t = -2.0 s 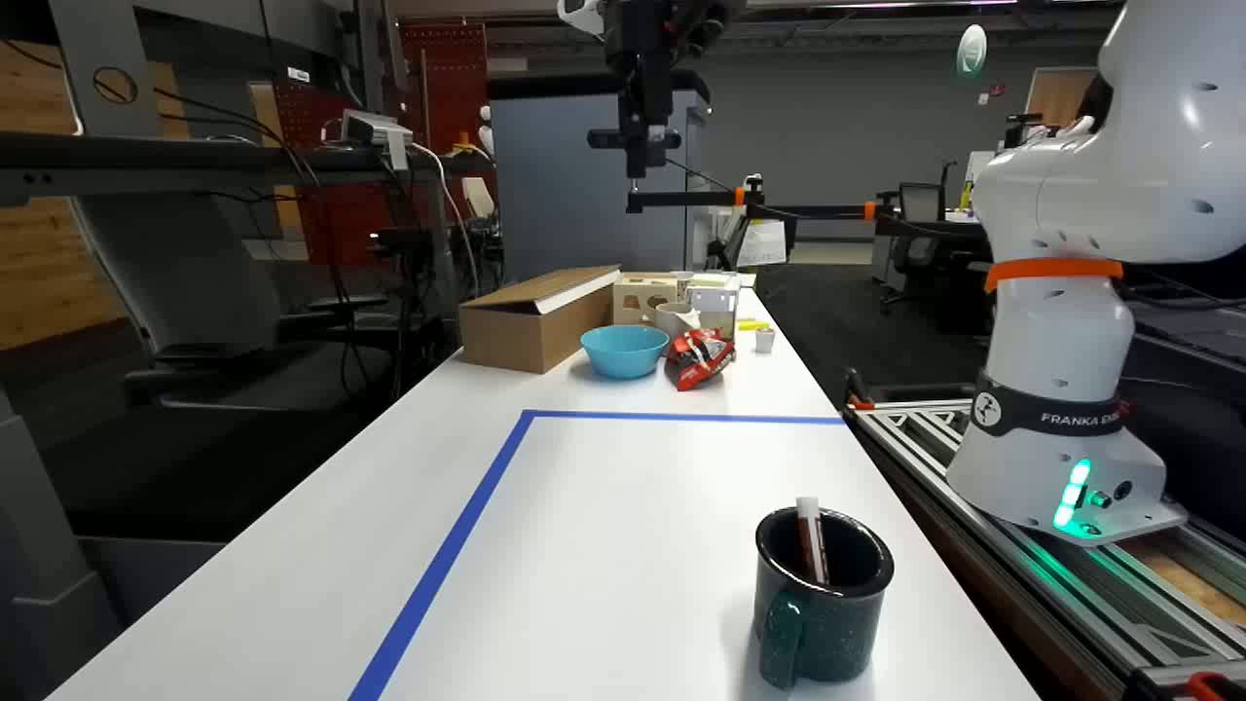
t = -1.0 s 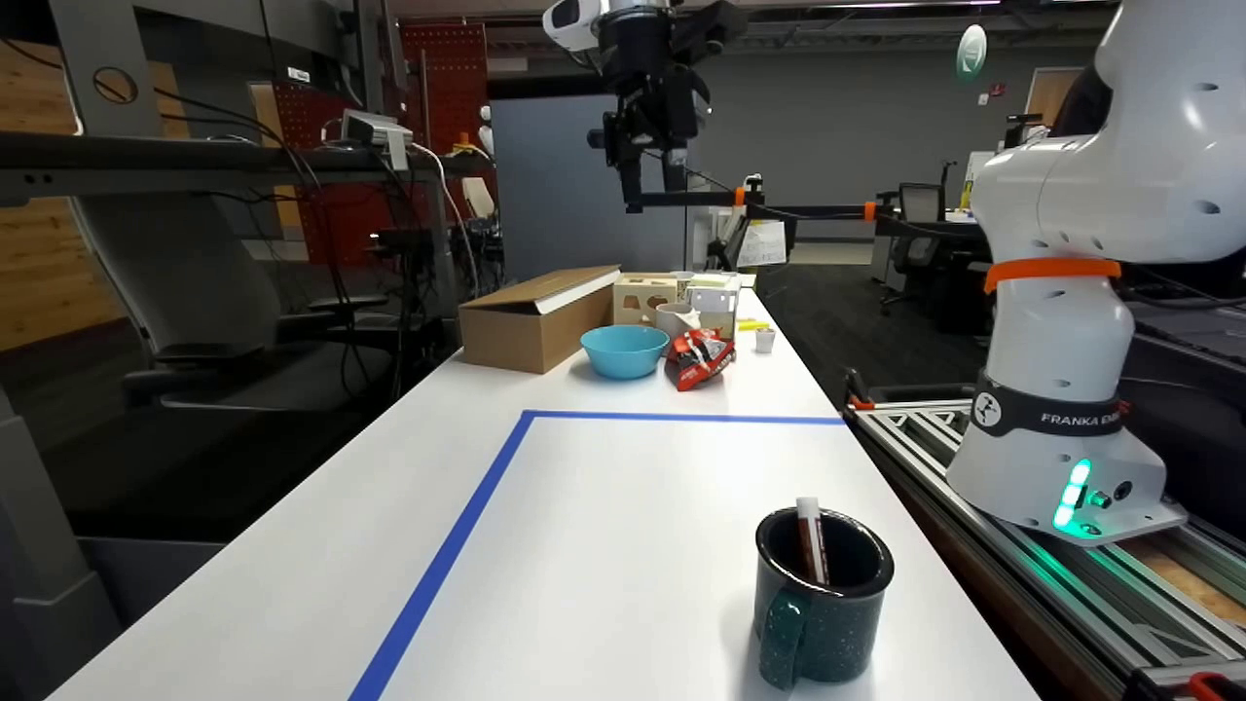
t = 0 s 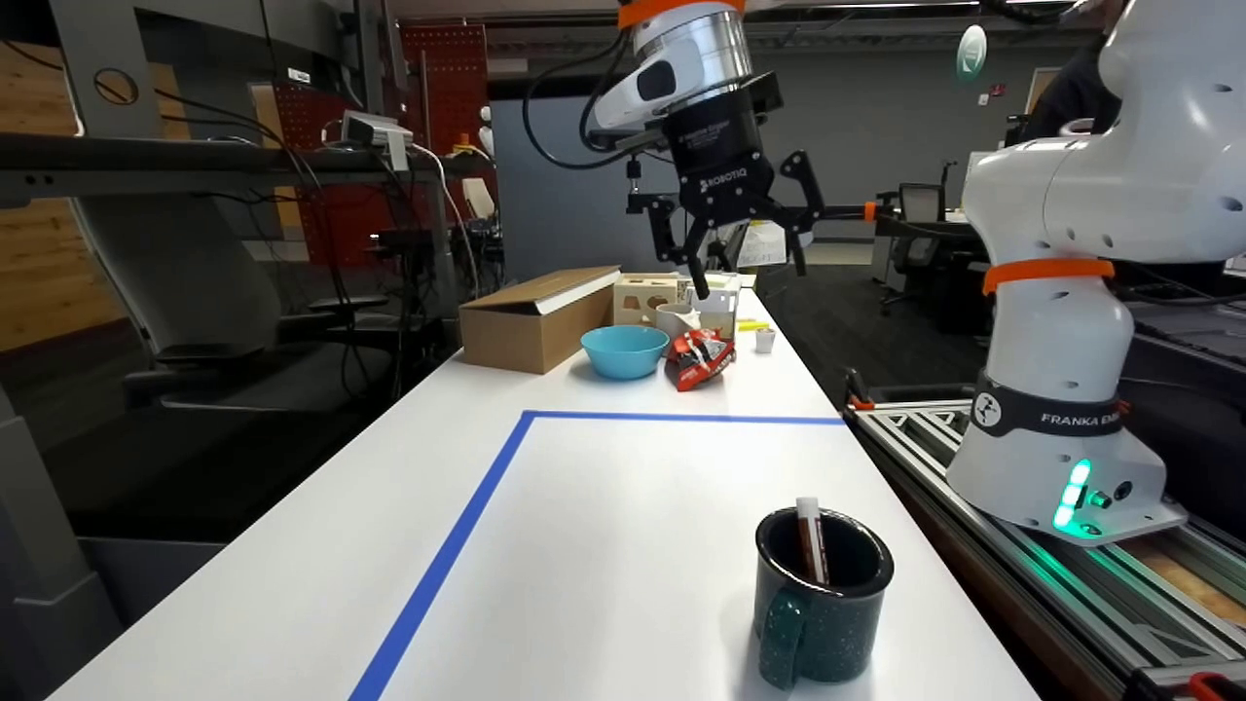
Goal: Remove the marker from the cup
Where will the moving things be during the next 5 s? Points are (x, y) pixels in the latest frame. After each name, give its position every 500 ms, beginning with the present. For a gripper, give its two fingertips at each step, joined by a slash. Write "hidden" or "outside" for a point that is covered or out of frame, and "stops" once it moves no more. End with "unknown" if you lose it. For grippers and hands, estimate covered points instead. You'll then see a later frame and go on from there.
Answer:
gripper: (707, 296)/(797, 275) (692, 312)/(779, 296) (710, 365)/(803, 350) (757, 424)/(856, 407) (733, 430)/(837, 417) (730, 438)/(832, 423) (732, 462)/(832, 444) (733, 492)/(829, 471) (741, 517)/(830, 495) (754, 529)/(821, 511) (757, 532)/(816, 517)

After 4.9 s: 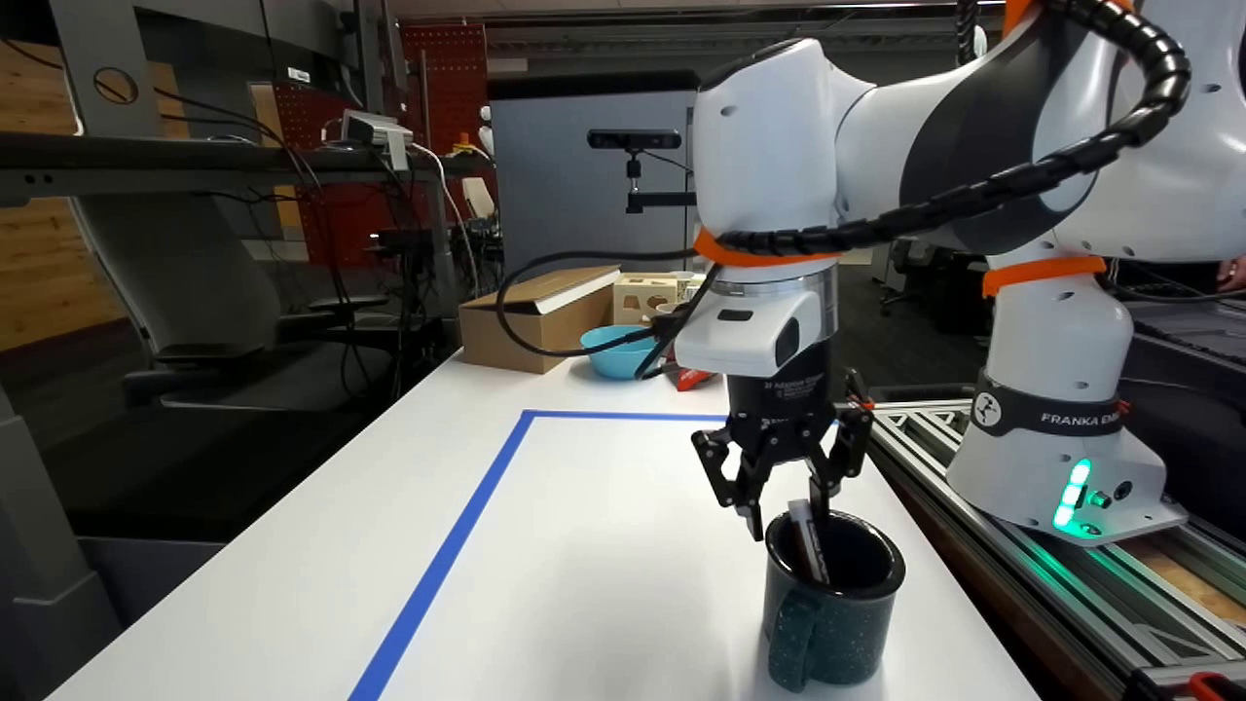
brown Expo marker: (820, 574) (818, 575) (825, 580) (836, 576) (837, 578) (833, 583) (831, 586) (837, 578) (834, 524) (769, 448) (654, 453)
gripper: (757, 532)/(815, 517) (757, 531)/(808, 519) (767, 525)/(787, 520) (755, 528)/(802, 517) (757, 535)/(818, 520) (768, 540)/(817, 527) (780, 536)/(805, 530) (785, 533)/(808, 527) (806, 466)/(830, 461) (752, 354)/(776, 354) (649, 359)/(670, 365)

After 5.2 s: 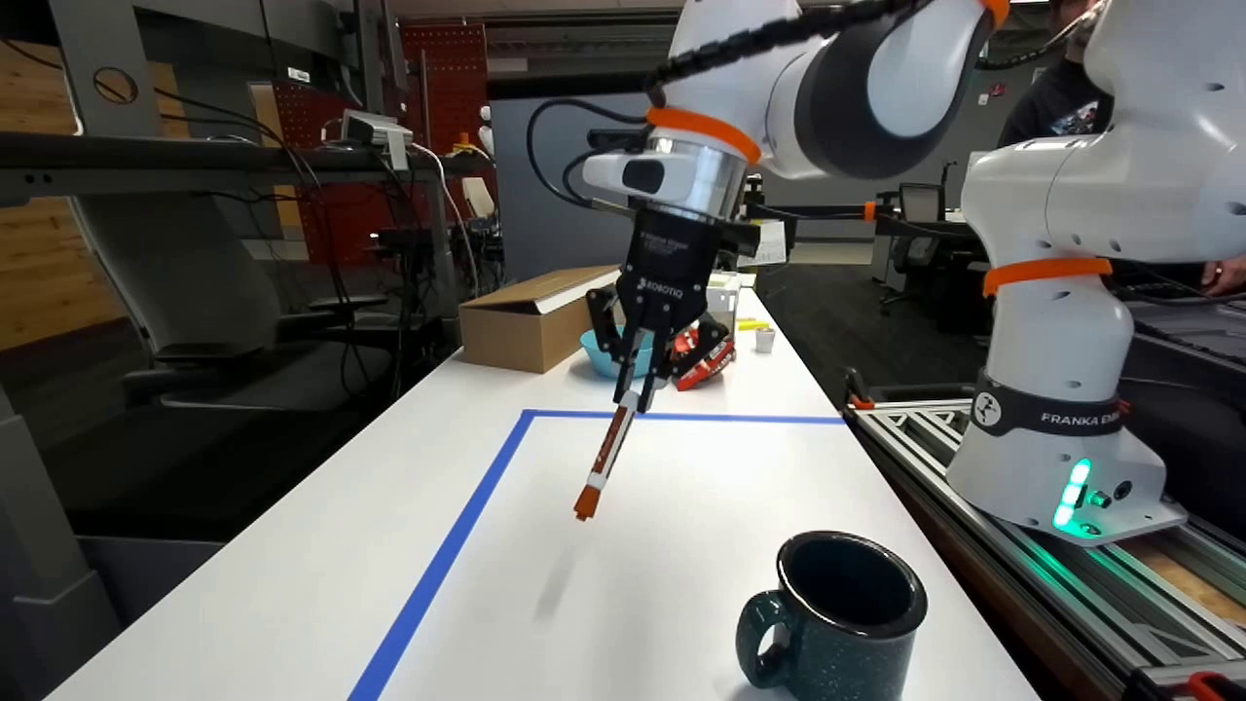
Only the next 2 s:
brown Expo marker: (607, 456) (598, 558) (576, 573) (566, 573) (545, 565)
gripper: (623, 400)/(642, 407) (618, 503)/(636, 510) (599, 520)/(616, 527) (581, 486)/(636, 506) (586, 371)/(656, 402)

